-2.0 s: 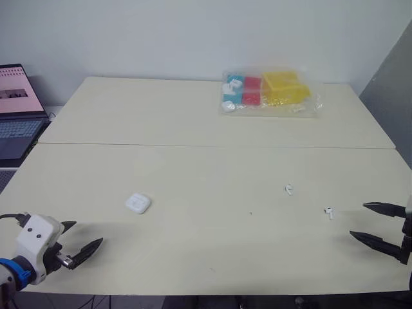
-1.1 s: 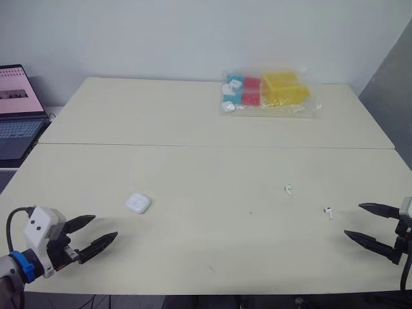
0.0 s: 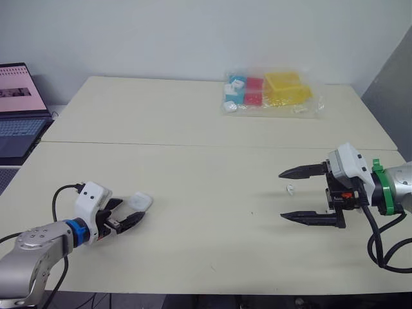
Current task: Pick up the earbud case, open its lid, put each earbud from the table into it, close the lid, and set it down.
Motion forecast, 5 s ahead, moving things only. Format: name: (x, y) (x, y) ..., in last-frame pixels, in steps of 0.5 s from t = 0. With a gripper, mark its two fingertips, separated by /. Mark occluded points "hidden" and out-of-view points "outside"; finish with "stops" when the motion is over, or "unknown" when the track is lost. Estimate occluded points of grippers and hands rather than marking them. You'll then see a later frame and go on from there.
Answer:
white earbud case: (138, 203) (140, 201) (147, 202) (213, 191) (233, 192) (234, 191) (235, 191) (248, 189) (257, 188) (251, 192) (248, 194)
left gripper: (124, 200)/(145, 212) (131, 193)/(151, 206) (140, 195)/(156, 209) (211, 180)/(219, 202) (234, 180)/(234, 207) (236, 179)/(233, 207) (237, 179)/(236, 207) (218, 181)/(221, 210) (208, 183)/(213, 212) (229, 182)/(237, 211) (240, 178)/(249, 207)
right gripper: (278, 176)/(280, 215) (268, 183)/(275, 224) (268, 180)/(272, 220) (270, 182)/(262, 208) (242, 188)/(228, 203) (237, 192)/(223, 203) (237, 194)/(227, 202) (250, 190)/(243, 200) (259, 186)/(255, 199) (254, 186)/(251, 200) (252, 186)/(249, 201)

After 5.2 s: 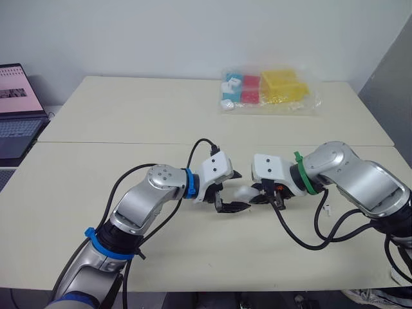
white earbud case: (247, 194) (247, 196) (247, 198) (245, 196) (242, 191) (239, 185) (238, 185) (227, 180) (227, 179) (226, 181) (222, 187)
white earbud: (329, 212) (329, 212) (329, 212) (329, 212) (329, 212) (329, 212) (329, 212) hidden (329, 212) (329, 212) (332, 227)
left gripper: (242, 176)/(251, 205) (242, 185)/(249, 205) (240, 191)/(248, 205) (239, 191)/(247, 204) (238, 189)/(245, 200) (237, 187)/(243, 196) (235, 188)/(242, 198) (224, 184)/(231, 192) (224, 183)/(231, 191) (222, 185)/(230, 193) (219, 190)/(225, 199)
right gripper: (251, 186)/(248, 201) (251, 188)/(248, 204) (250, 187)/(250, 206) (248, 181)/(249, 202) (245, 171)/(244, 194) (241, 162)/(239, 186) (270, 166)/(264, 189) (337, 181)/(315, 199) (340, 198)/(315, 205) (332, 206)/(319, 211) (329, 224)/(327, 231)

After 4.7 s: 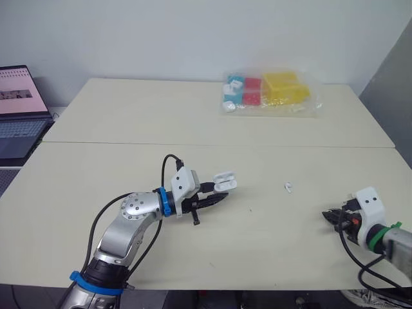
white earbud case: (225, 182) (220, 191) (220, 194) (220, 195) (223, 198) (223, 198) (222, 198) (226, 176) (228, 160) stops
white earbud: (329, 212) (334, 237) (331, 235) (333, 236) (333, 235) (332, 233) (333, 233) (268, 174) (237, 149) (234, 153) (231, 157)
left gripper: (221, 185)/(229, 193) (217, 194)/(223, 202) (216, 197)/(223, 205) (216, 198)/(223, 206) (220, 202)/(226, 210) (220, 202)/(226, 209) (219, 201)/(226, 209) (223, 180)/(230, 187) (226, 165)/(234, 171) stops
right gripper: (329, 209)/(322, 212) (329, 234)/(331, 243) (323, 228)/(327, 240) (324, 220)/(330, 245) (330, 218)/(335, 245) (328, 225)/(331, 238) (330, 229)/(331, 238) (267, 169)/(261, 180) (237, 143)/(231, 151) (236, 147)/(230, 155) (251, 152)/(243, 161)

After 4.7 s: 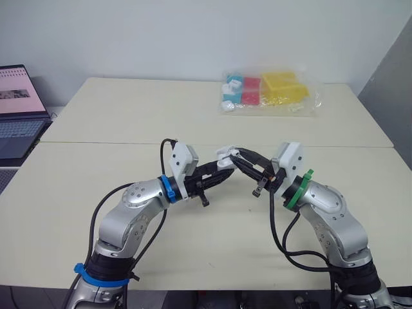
white earbud case: (227, 158) (224, 161) (221, 164) (221, 167) (222, 170) (222, 174) (221, 177) (221, 179) stops
white earbud: (233, 154) (230, 159) (227, 163) (227, 167) (229, 170) (228, 174) (227, 177) (226, 180) stops
white earbud: hidden hidden (289, 189) hidden hidden hidden hidden (323, 227) stops
left gripper: (226, 163)/(234, 169) (222, 166)/(231, 172) (219, 168)/(227, 175) (219, 171)/(227, 177) (221, 174)/(228, 181) (220, 178)/(228, 184) (219, 181)/(227, 188) (218, 184)/(226, 191) stops
right gripper: (235, 148)/(229, 156) (262, 155)/(252, 164) (288, 162)/(275, 172) (294, 173)/(280, 181) (293, 179)/(281, 184) (300, 194)/(293, 199) (309, 211)/(308, 218) (315, 224)/(320, 235) (312, 218)/(321, 241) (321, 213)/(324, 236) (319, 222)/(322, 239)

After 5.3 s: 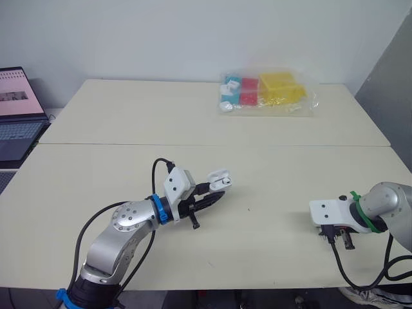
white earbud case: (220, 181) (224, 174) (229, 168) (228, 162) (228, 157) (227, 156) (227, 156) (229, 161) (235, 173) (239, 182) (241, 186)
white earbud: (226, 181) (231, 174) (236, 167) hidden hidden hidden hidden (235, 160) (240, 169) hidden hidden
white earbud: (323, 230) (285, 196) (248, 162) (231, 155) (221, 151) (222, 152) (223, 154) (226, 162) (230, 172) hidden hidden
left gripper: (218, 185)/(225, 192) (222, 179)/(230, 185) (227, 173)/(236, 178) (227, 166)/(235, 171) (226, 161)/(234, 167) (226, 161)/(233, 167) (225, 160)/(233, 167) (227, 165)/(235, 172) (232, 175)/(241, 184) (237, 181)/(245, 190) (239, 184)/(246, 193)
right gripper: (318, 226)/(319, 234) (283, 192)/(281, 201) (247, 158)/(244, 167) (232, 149)/(227, 155) (223, 145)/(217, 150) (225, 146)/(217, 153) (228, 144)/(216, 157) (241, 140)/(228, 156) (254, 144)/(246, 158) (242, 169)/(239, 176) (247, 181)/(246, 185)

